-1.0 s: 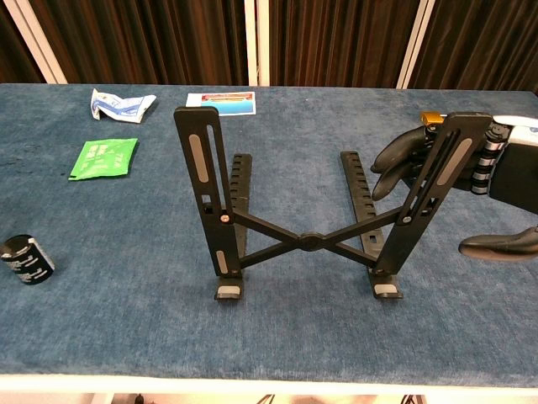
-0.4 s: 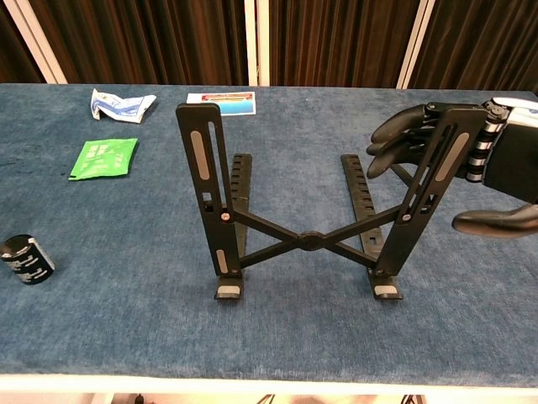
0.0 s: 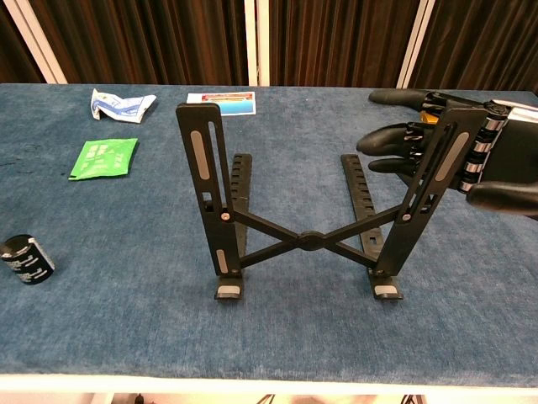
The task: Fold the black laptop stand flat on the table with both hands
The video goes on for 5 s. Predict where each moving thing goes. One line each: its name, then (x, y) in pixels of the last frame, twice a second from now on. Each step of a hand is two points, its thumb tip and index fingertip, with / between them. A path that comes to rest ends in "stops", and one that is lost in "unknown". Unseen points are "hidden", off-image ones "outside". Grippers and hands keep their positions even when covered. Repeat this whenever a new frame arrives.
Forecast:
black laptop stand: (319, 208) (319, 210) (319, 209) (319, 209) (310, 197) (303, 215) (302, 221) (302, 221) (302, 221) (295, 220) (273, 213)
left robot hand: outside outside outside (9, 114)/(16, 104) (6, 109)/(12, 100) (23, 99)/(30, 91) (92, 163)/(135, 101) (180, 188)/(230, 120) (220, 186)/(264, 120) (220, 184)/(265, 127) (227, 188)/(268, 136)
right robot hand: (467, 197)/(370, 97) (461, 206)/(362, 113) (444, 222)/(361, 162) (425, 248)/(357, 169) (364, 176)/(345, 109) (403, 102)/(411, 21) (426, 158)/(403, 93) (434, 221)/(423, 189) (411, 235)/(413, 212) (377, 235)/(371, 213) (329, 238)/(324, 212)

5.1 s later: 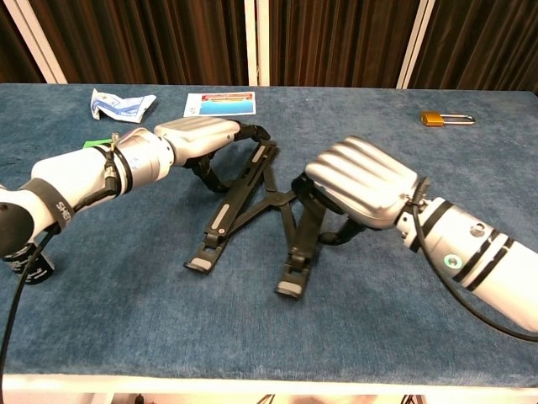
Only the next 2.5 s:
black laptop stand: (268, 212) (261, 215) (261, 214) (259, 211) (260, 202) (268, 210)
left robot hand: (229, 189)/(269, 138) (214, 184)/(247, 121) (125, 150)/(156, 62) (44, 145)/(64, 47) (23, 136)/(40, 38) outside
right robot hand: (319, 238)/(314, 211) (299, 247)/(276, 212) (301, 257)/(210, 195) (290, 242)/(209, 202) (272, 221)/(232, 202) (355, 182)/(283, 93)

